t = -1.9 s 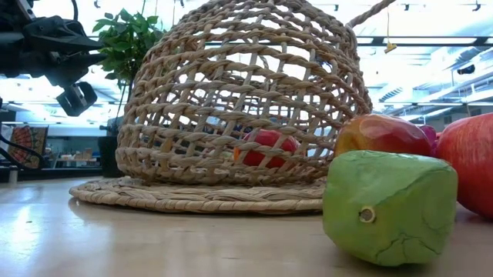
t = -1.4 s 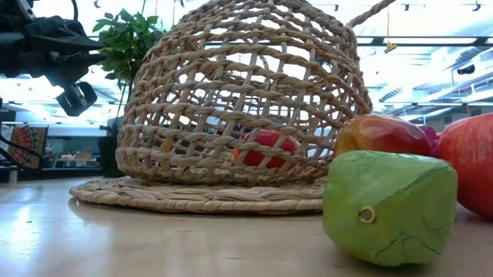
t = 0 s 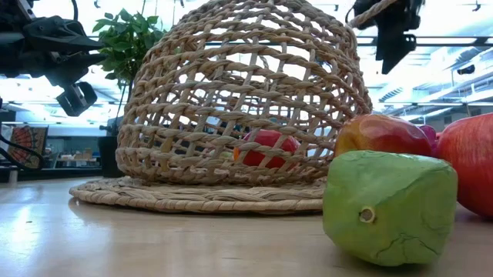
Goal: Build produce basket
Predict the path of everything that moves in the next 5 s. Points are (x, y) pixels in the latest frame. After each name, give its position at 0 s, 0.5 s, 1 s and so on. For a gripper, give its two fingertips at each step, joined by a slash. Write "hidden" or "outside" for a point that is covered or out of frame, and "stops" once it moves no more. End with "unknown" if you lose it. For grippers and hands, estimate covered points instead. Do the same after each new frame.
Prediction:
bright red apple: hidden hidden hidden hidden hidden hidden hidden (344, 94) (325, 44) (311, 6) hidden
right gripper: (377, 61)/(384, 74) (364, 95)/(376, 102) (360, 118)/(374, 124) (366, 133)/(384, 138) (378, 142)/(400, 146) (390, 152)/(416, 155) (374, 145)/(396, 150) (343, 101)/(358, 106) (319, 41)/(332, 46) (305, 4)/(317, 8) outside

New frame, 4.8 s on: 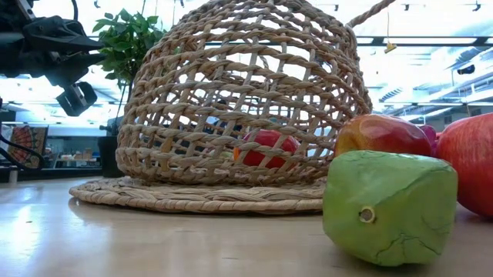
bright red apple: hidden hidden hidden hidden hidden hidden hidden (263, 18) (248, 60) (225, 103) (199, 140)
small red fruit: (269, 149) (269, 149) (269, 149) (269, 149) (269, 149) (269, 149) (269, 149) (269, 149) (269, 149) (275, 150) (285, 150)
right gripper: outside outside outside outside outside outside outside (260, 20)/(268, 16) (245, 62)/(252, 58) (234, 84)/(245, 90) (226, 89)/(242, 110)

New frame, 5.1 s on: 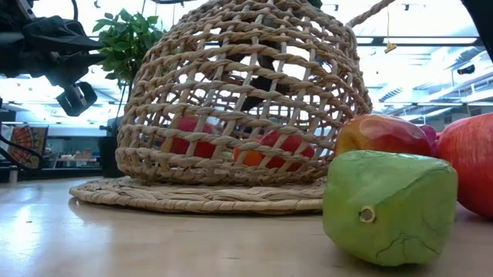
bright red apple: (192, 140) (182, 141) (172, 142) (166, 142) stops
right gripper: (230, 89)/(243, 110) (267, 81)/(283, 98) (305, 73)/(323, 87) (342, 79)/(362, 89) (377, 112)/(401, 117) (402, 142)/(429, 146) (425, 153)/(453, 155) (423, 157)/(448, 160) (423, 157)/(447, 160) (401, 146)/(424, 150) (360, 101)/(382, 105)

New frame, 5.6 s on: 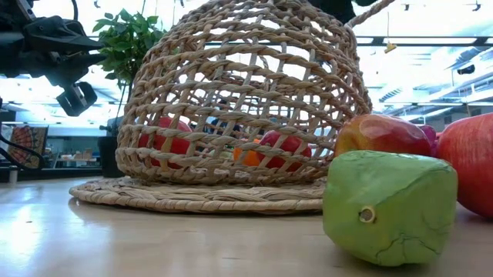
dark maroon apple: (321, 46) hidden hidden hidden hidden hidden hidden (285, 16) (277, 10) (272, 9) (272, 11)
right gripper: (310, 46)/(331, 50) outside outside outside outside outside outside (278, 16)/(292, 11) (271, 11)/(284, 6) (266, 10)/(279, 5) (266, 11)/(279, 7)

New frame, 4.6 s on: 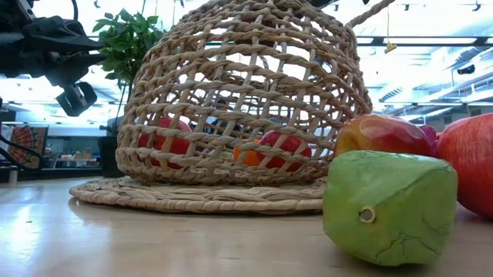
dark maroon apple: (271, 9) (273, 12) (273, 12) (274, 12) (273, 21) (271, 36) (260, 51) (253, 65) (246, 73) (223, 137) (226, 133)
right gripper: (265, 10)/(278, 5) (267, 12)/(280, 7) (267, 12)/(280, 7) (268, 12)/(281, 7) (267, 21)/(280, 16) (265, 37)/(277, 32) (254, 52)/(267, 48) (247, 65)/(260, 61) (242, 73)/(254, 69) (230, 82)/(245, 92) outside

